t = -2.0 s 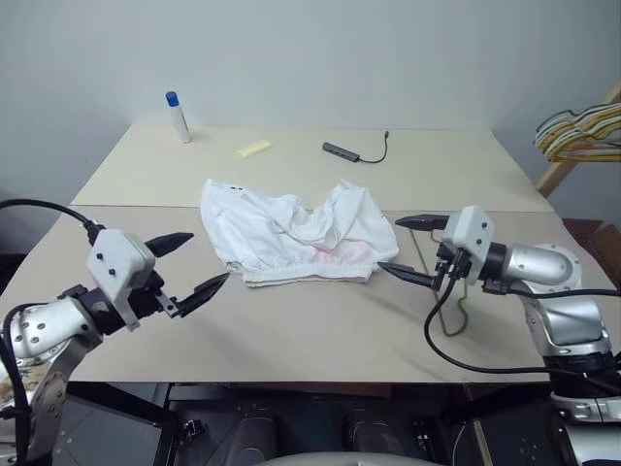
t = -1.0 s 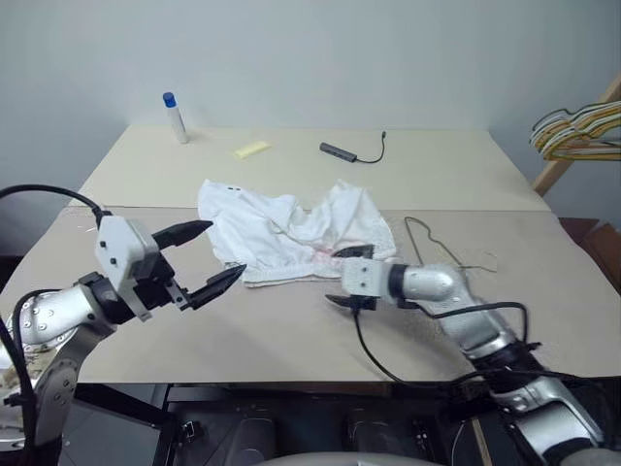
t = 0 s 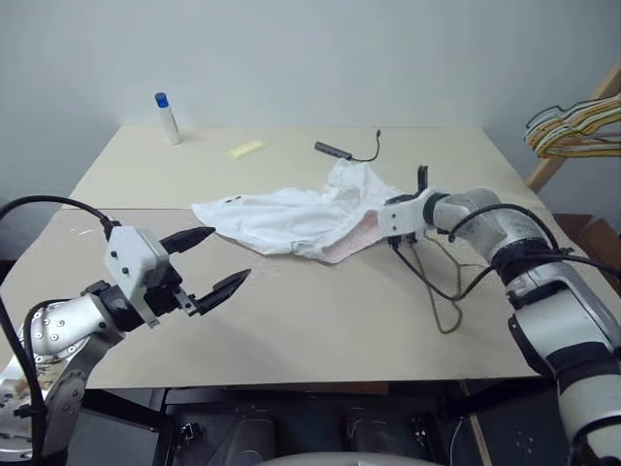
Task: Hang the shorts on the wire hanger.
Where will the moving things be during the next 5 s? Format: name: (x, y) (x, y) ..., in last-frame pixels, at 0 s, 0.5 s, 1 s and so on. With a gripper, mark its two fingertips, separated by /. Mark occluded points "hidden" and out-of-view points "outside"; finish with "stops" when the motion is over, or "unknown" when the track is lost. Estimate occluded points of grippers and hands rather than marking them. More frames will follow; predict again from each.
white shorts: (306, 216) (306, 219) (309, 217) (307, 217) (311, 234) (313, 249) (301, 252) (309, 245) (304, 242) (295, 256) (303, 277)
olive green wire hanger: (442, 270) (434, 267) (439, 268) (435, 267) (430, 266) (424, 264) (412, 261) (409, 260) (405, 259) (406, 259) (421, 260)
left gripper: (215, 229)/(251, 269) (211, 242)/(243, 283) (193, 247)/(220, 289) (200, 247)/(228, 288) (212, 255)/(229, 298) (227, 268)/(230, 311) (215, 286)/(210, 331) (222, 270)/(219, 281) (213, 283)/(212, 290) (192, 322)/(191, 329) (205, 333)/(205, 340)
right gripper: (384, 205)/(383, 213) (372, 230)/(374, 269) (301, 236)/(296, 277) (309, 262)/(307, 269) (340, 273)/(340, 279) (369, 279)/(370, 285) (370, 273)/(371, 280) (369, 269)/(370, 276) (367, 267)/(367, 274) (370, 272)/(370, 279) (387, 279)/(388, 284)

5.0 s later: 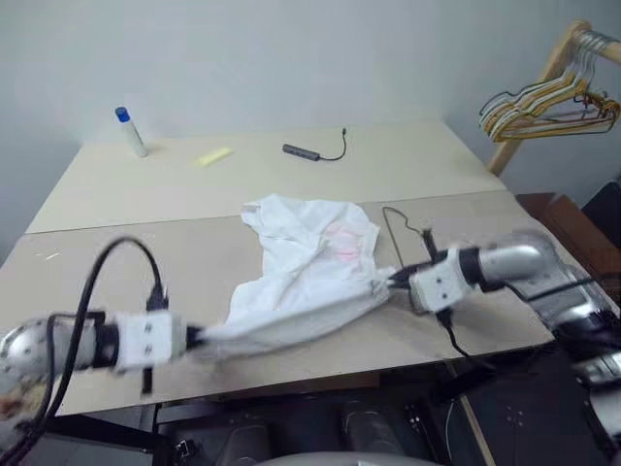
white shorts: (303, 277) (277, 83) (296, 92) (289, 225) (283, 277) (297, 296) (306, 301) (295, 311) (292, 311) (291, 312) (277, 316)
olive green wire hanger: (421, 260) (434, 258) (448, 264) (412, 258) (418, 258) (431, 262) (442, 267) (438, 266) (439, 262) (458, 248) (408, 184)
left gripper: (205, 333)/(205, 340) (152, 0)/(156, 4) (199, 29)/(201, 35) (225, 271)/(223, 279) (218, 363)/(217, 374) (228, 368)/(223, 392) (224, 320)/(215, 374) (154, 217)/(165, 276) (211, 212)/(227, 261) (235, 208)/(255, 253) (259, 183)/(282, 221)
right gripper: (387, 279)/(388, 284) (374, 3)/(374, 10) (402, 60)/(400, 67) (375, 234)/(375, 241) (381, 295)/(382, 302) (400, 319)/(401, 339) (422, 296)/(421, 340) (447, 273)/(433, 313) (451, 272)/(433, 298) (457, 274)/(449, 286) (453, 211)/(453, 217)

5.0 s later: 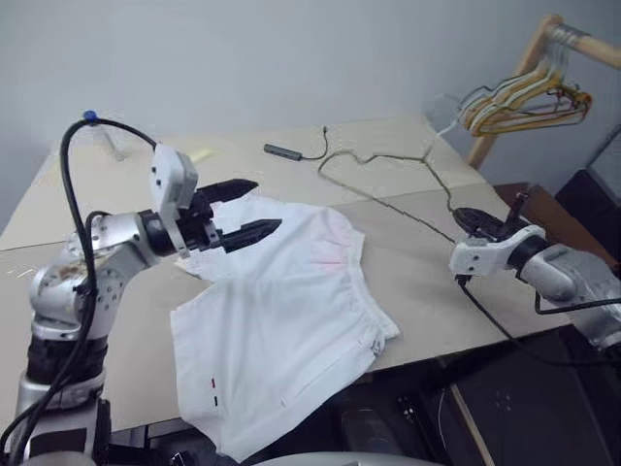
white shorts: (277, 316) (258, 328) (251, 330) (250, 330) (257, 327) (268, 322) (279, 317) (285, 314) (290, 312) (294, 311) (302, 309)
olive green wire hanger: (408, 184) (358, 204) (348, 204) (347, 201) (340, 206) (332, 220) (324, 233) (356, 245) (411, 261) (456, 277) (463, 287)
left gripper: (259, 183)/(282, 221) (295, 212)/(311, 246) (297, 238)/(309, 265) (296, 249)/(299, 258) (289, 252)/(291, 257) (281, 255)/(284, 260) (273, 259)/(276, 264) (268, 255)/(274, 271) (259, 247)/(272, 280) (254, 241)/(271, 287) (260, 239)/(276, 286)
right gripper: (453, 211)/(453, 217) (410, 207)/(411, 212) (402, 201)/(402, 206) (402, 198)/(402, 203) (396, 205)/(396, 213) (387, 221)/(387, 234) (379, 238)/(378, 256) (397, 271)/(396, 279) (431, 307)/(431, 313) (456, 340)/(456, 344) (462, 349)/(462, 353)

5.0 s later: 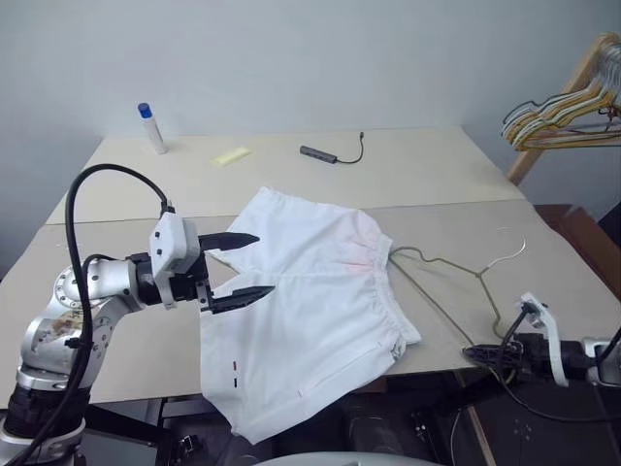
white shorts: (302, 309) (300, 309) (301, 309) (301, 309) (310, 296) (296, 306) (286, 313) (279, 313) (278, 318) stops
olive green wire hanger: (463, 287) (441, 278) (420, 267) (408, 254) (404, 217) (335, 228) (321, 237) (319, 244) (319, 223) (309, 215) (311, 217)
left gripper: (260, 239)/(276, 286) (258, 228)/(275, 277) (259, 224)/(276, 272) (258, 224)/(275, 272) (254, 218)/(272, 264) (246, 159)/(257, 215) (264, 225)/(263, 268) (265, 256)/(266, 260) (259, 259)/(260, 263) (254, 259)/(254, 263) (255, 260)/(255, 264)
right gripper: (462, 349)/(462, 353) (445, 345)/(445, 349) (435, 330)/(435, 334) (428, 313)/(429, 317) (420, 277)/(421, 281) (381, 259)/(380, 264) (378, 262)/(377, 267) (380, 265)/(379, 271) (427, 225)/(412, 264) (395, 276)/(373, 291) (353, 283)/(355, 288)

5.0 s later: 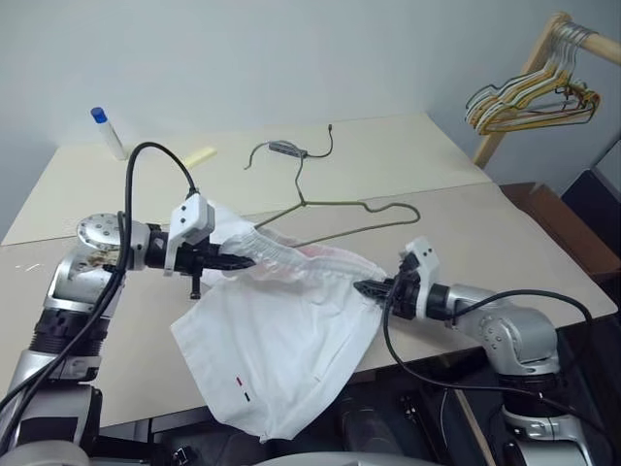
white shorts: (279, 318) (305, 311) (308, 310) (313, 306) (320, 300) (325, 296) (332, 297) (330, 297) (353, 299) (434, 260) (532, 238)
olive green wire hanger: (311, 217) (298, 246) (299, 242) (300, 243) (303, 242) (305, 241) (317, 235) (317, 235) (373, 221) (512, 194) (614, 150)
left gripper: (255, 260)/(255, 264) (244, 280)/(244, 283) (246, 275)/(246, 279) (248, 272)/(248, 276) (251, 268)/(251, 272) (254, 266)/(254, 270) (264, 259)/(264, 263) (263, 259)/(263, 263) (239, 185)/(249, 224) (272, 103)/(296, 137) (275, 88)/(300, 125)
right gripper: (353, 283)/(355, 288) (385, 258)/(385, 263) (390, 260)/(390, 264) (396, 245)/(390, 260) (403, 226)/(389, 256) (408, 203)/(392, 247) (383, 225)/(378, 267) (376, 254)/(376, 259) (413, 275)/(414, 280) (493, 257)/(494, 263) (586, 180)/(585, 185)

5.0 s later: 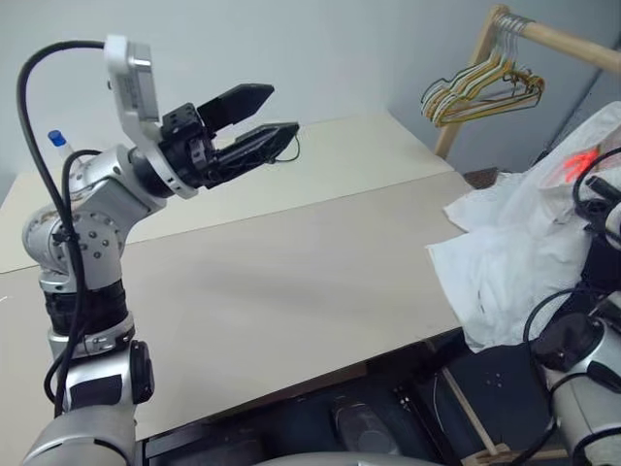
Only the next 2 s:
white shorts: (532, 238) (539, 255) (542, 257) (547, 255) (551, 255)
left gripper: (275, 88)/(300, 125) (276, 105)/(301, 145) (274, 113)/(299, 156) (273, 120)/(299, 163) (272, 127)/(298, 170)
right gripper: (586, 180)/(585, 185) (598, 196)/(596, 202) (585, 215)/(583, 221) (598, 193)/(596, 199) (607, 178)/(604, 183)

